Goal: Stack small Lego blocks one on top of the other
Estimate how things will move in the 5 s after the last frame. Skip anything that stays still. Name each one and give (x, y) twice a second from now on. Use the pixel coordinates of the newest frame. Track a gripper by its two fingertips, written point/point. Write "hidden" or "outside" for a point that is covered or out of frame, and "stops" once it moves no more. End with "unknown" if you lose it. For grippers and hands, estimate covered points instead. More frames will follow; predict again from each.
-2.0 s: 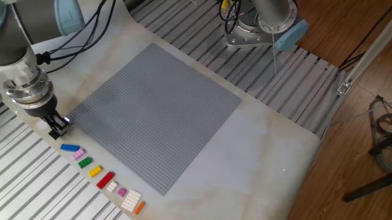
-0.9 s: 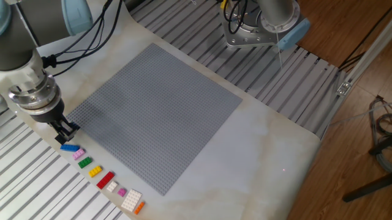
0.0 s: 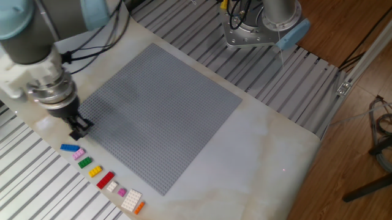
black Lego block: (81, 130) (96, 126) (102, 124) (104, 124) stops
gripper: (82, 132)/(81, 132) (94, 128)/(94, 128) (100, 127)/(100, 126) (102, 126)/(102, 126) (103, 125)/(102, 125) (102, 125)/(102, 125) (103, 126)/(103, 125) (107, 127)/(104, 126) (111, 128)/(105, 124) (110, 128)/(102, 123) (110, 129)/(98, 122)

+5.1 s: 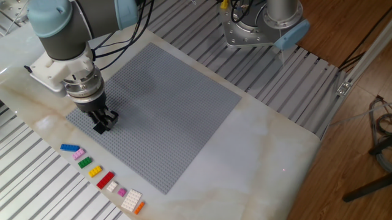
gripper: (109, 129)/(98, 122) (109, 129)/(97, 121) (110, 128)/(98, 120) (102, 123)/(100, 122) (99, 124)/(99, 124) (101, 126)/(101, 125) stops

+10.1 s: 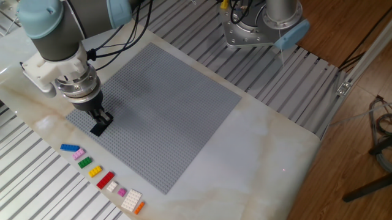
gripper: (103, 125)/(102, 125) (96, 126)/(95, 126) (96, 130)/(96, 130) (94, 126)/(94, 126) (96, 123)/(95, 123) (96, 119)/(96, 119) (98, 118)/(98, 118) (96, 116)/(96, 116) stops

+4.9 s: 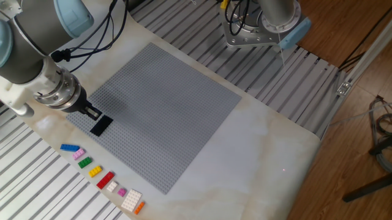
gripper: (94, 114)/(94, 114) (94, 114)/(94, 114) (93, 114)/(93, 113) (94, 114)/(93, 114) (96, 118)/(96, 118) (98, 123)/(98, 123) (100, 129)/(99, 128) (100, 133)/(100, 133) (99, 136)/(99, 136) stops

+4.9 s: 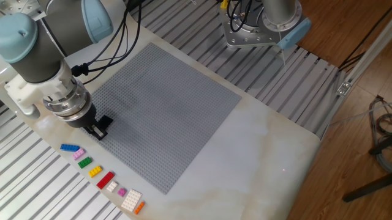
gripper: (101, 138)/(100, 138) (102, 138)/(101, 138) (101, 138)/(101, 138) (100, 136)/(100, 136) (100, 135)/(100, 135) (100, 133)/(100, 133) (97, 125)/(96, 125) (95, 121)/(95, 121) (95, 122)/(94, 121) (97, 122)/(97, 122) (98, 124)/(98, 124)

